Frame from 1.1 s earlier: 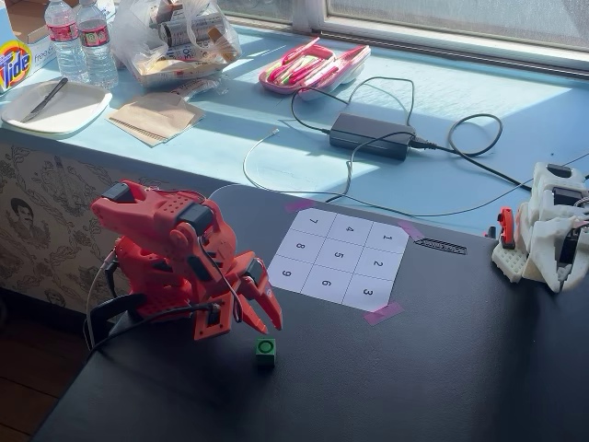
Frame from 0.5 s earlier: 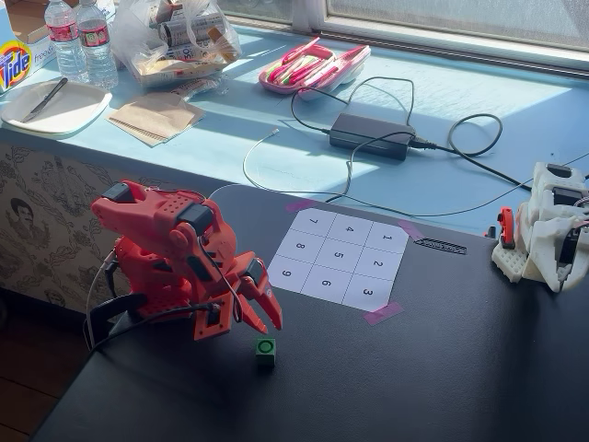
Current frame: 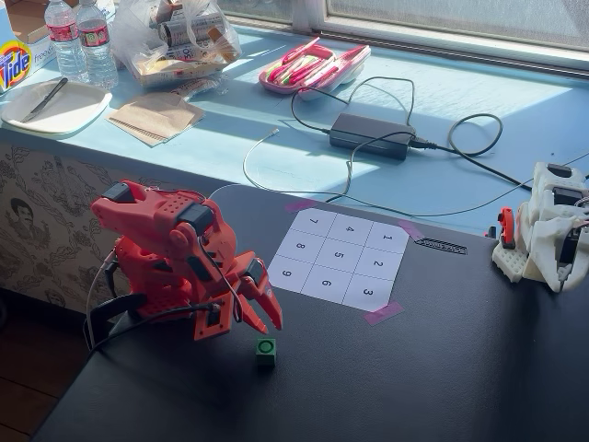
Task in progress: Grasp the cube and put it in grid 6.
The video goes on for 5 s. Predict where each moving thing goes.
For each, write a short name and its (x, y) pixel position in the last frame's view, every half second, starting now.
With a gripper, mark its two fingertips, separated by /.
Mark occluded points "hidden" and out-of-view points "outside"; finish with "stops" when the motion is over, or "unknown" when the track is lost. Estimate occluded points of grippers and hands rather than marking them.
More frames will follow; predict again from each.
red robot gripper: (267, 333)/(280, 330) (267, 333)/(280, 330) (265, 335)/(271, 333) (261, 326)/(266, 325) (245, 328)/(272, 324) (242, 344)/(285, 334) (249, 354)/(281, 344) (251, 354)/(270, 350) (269, 329)/(288, 325) (300, 296)/(319, 290) (307, 294)/(327, 285)

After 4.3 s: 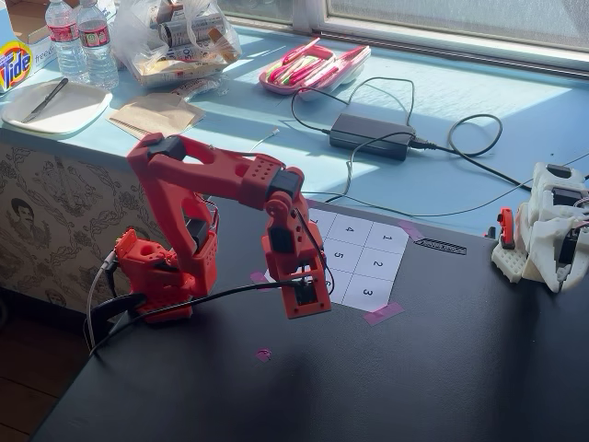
red robot gripper: (297, 296)/(316, 292) (304, 295)/(324, 287) (311, 293)/(332, 281) (318, 292)/(341, 276) (327, 273)/(358, 252) (295, 319)/(310, 310) (280, 341)/(284, 338) (280, 338)/(283, 335) stops

